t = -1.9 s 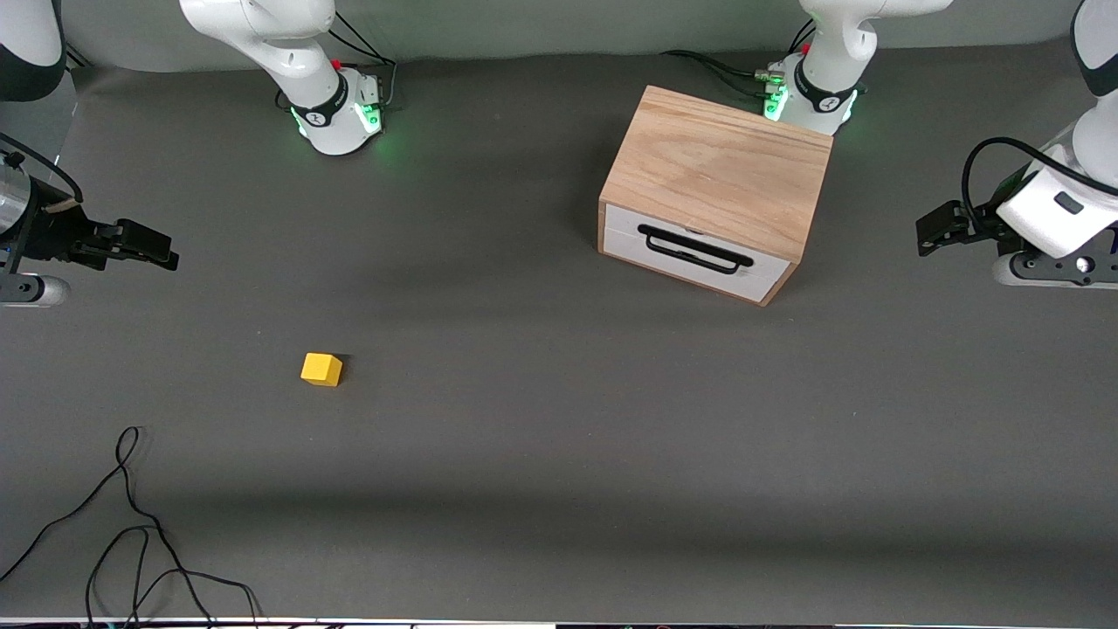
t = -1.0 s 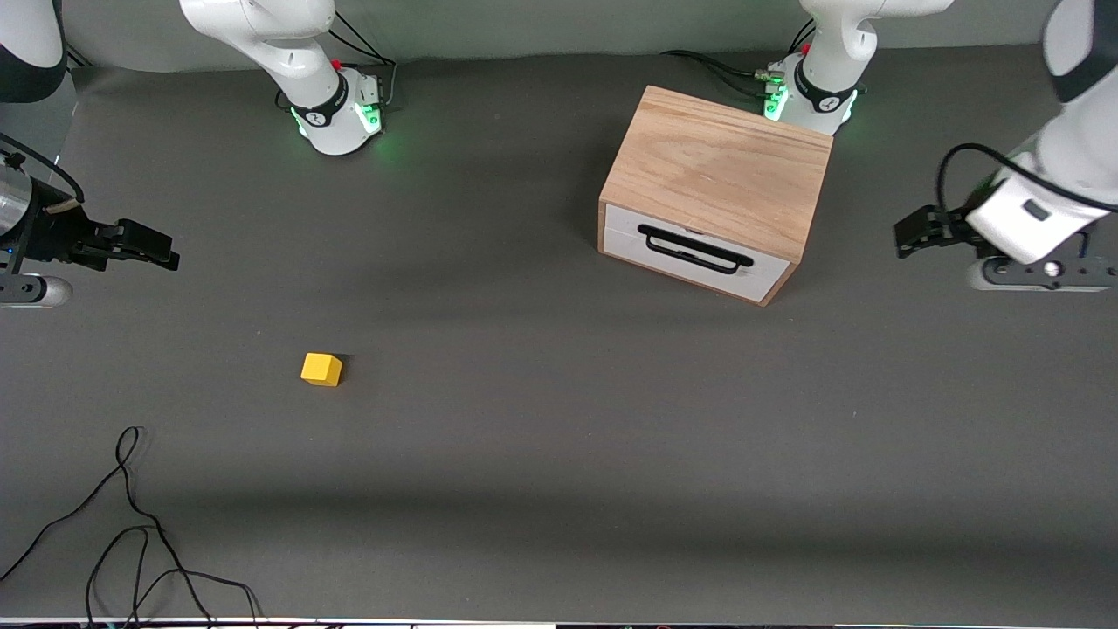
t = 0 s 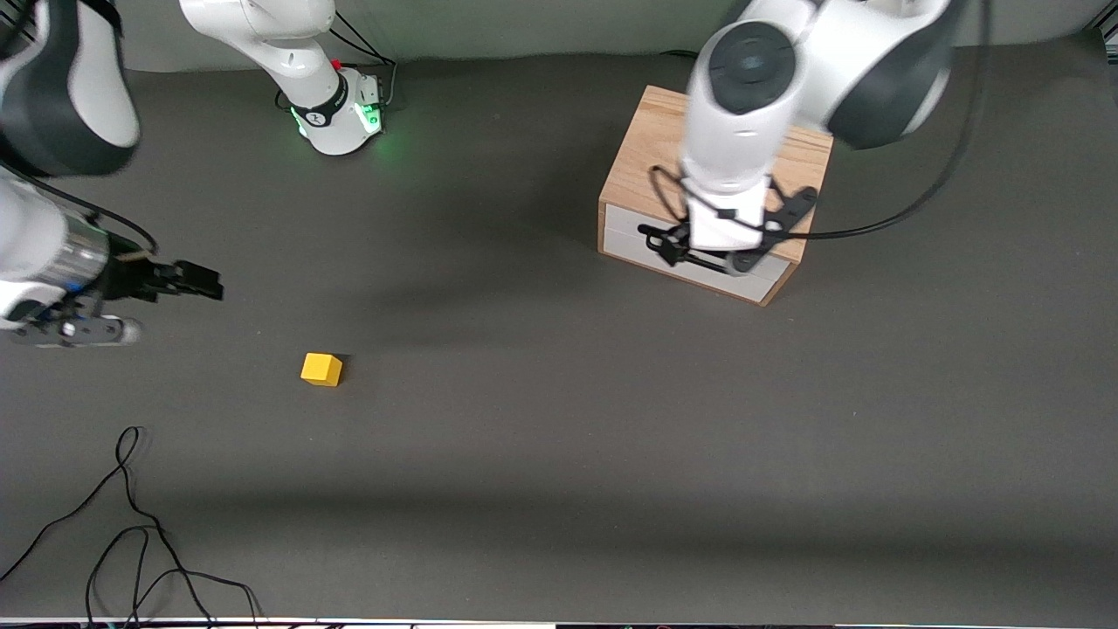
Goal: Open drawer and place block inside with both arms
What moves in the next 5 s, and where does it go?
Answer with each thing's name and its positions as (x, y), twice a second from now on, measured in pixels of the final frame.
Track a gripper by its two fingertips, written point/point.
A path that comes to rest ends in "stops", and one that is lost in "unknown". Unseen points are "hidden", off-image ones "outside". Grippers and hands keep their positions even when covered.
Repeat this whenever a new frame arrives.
yellow block: (321, 369) (321, 369) (321, 369) (321, 369) (316, 369) (311, 370) (256, 347) (229, 321) (202, 296) stops
white-fronted wooden drawer: (709, 218) (709, 218) (709, 218) (709, 218) (709, 218) (709, 219) (707, 225) (699, 243) (690, 261) (686, 270) (679, 285)
robot's left gripper: (681, 256)/(726, 213) (660, 260)/(690, 209) (681, 279)/(706, 229) (676, 296)/(696, 248) (674, 297)/(693, 252) (671, 302)/(690, 258) (664, 314)/(684, 269) (651, 344)/(672, 299) (646, 359)/(667, 314) (641, 368)/(662, 323) (632, 388)/(653, 343)
robot's right gripper: (161, 296)/(220, 294) (221, 337)/(273, 335) (260, 350)/(307, 348) (286, 367)/(329, 366) (298, 373)/(330, 372) (305, 377)/(330, 377) (244, 350)/(274, 350) (193, 304)/(227, 303) stops

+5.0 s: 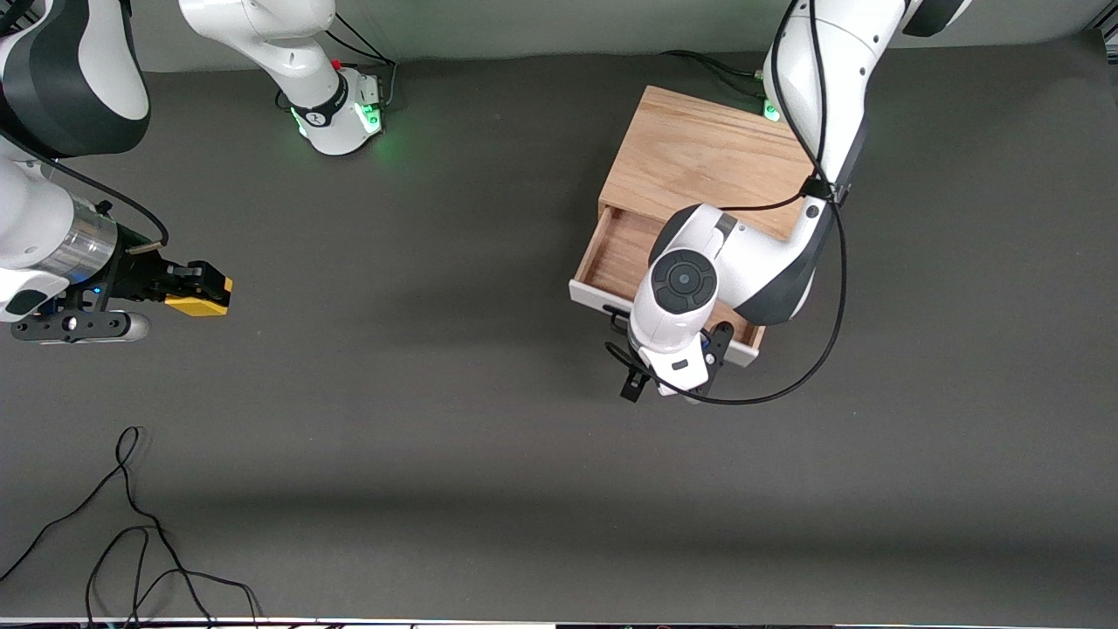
yellow block: (203, 295) (213, 293) (240, 289) (332, 285) (470, 283) (595, 268) (632, 268) (631, 274) (630, 280) stops
robot's left gripper: (633, 387)/(654, 341) (628, 407)/(649, 360) (725, 389)/(754, 337) (877, 316)/(926, 275) (940, 259)/(999, 236) (929, 256)/(993, 246) (933, 254)/(1002, 252) (936, 257)/(1008, 257) (927, 260)/(1000, 261) (930, 260)/(1002, 261) (939, 260)/(1013, 262)
robot's right gripper: (189, 301)/(224, 299) (196, 300)/(231, 298) (215, 296)/(249, 297) (321, 289)/(355, 294) (454, 283)/(488, 291) (581, 267)/(611, 276) (617, 265)/(645, 275) (616, 273)/(642, 283) (612, 277)/(640, 287) (609, 274)/(648, 289) (582, 253)/(626, 270)

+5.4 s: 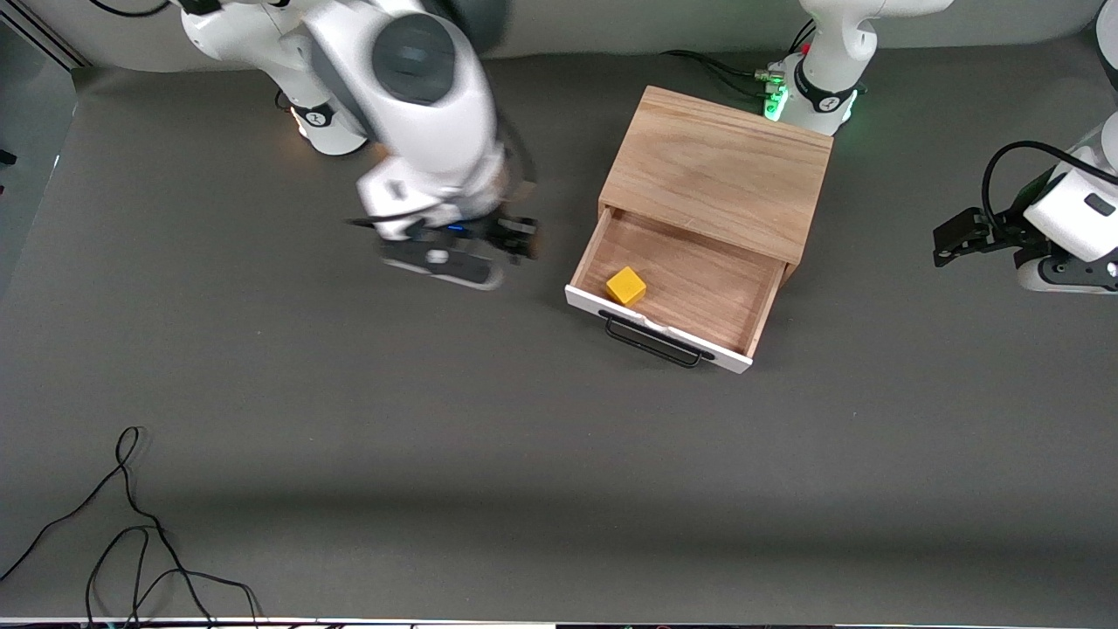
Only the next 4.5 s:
robot's right gripper: (462, 242)/(517, 258) (255, 241)/(322, 247) (112, 266)/(179, 262) (146, 296)/(206, 291) (148, 289)/(210, 283) (152, 289)/(214, 282) (151, 288)/(212, 281) (131, 266)/(197, 258) (136, 274)/(200, 266) (134, 276)/(199, 268)

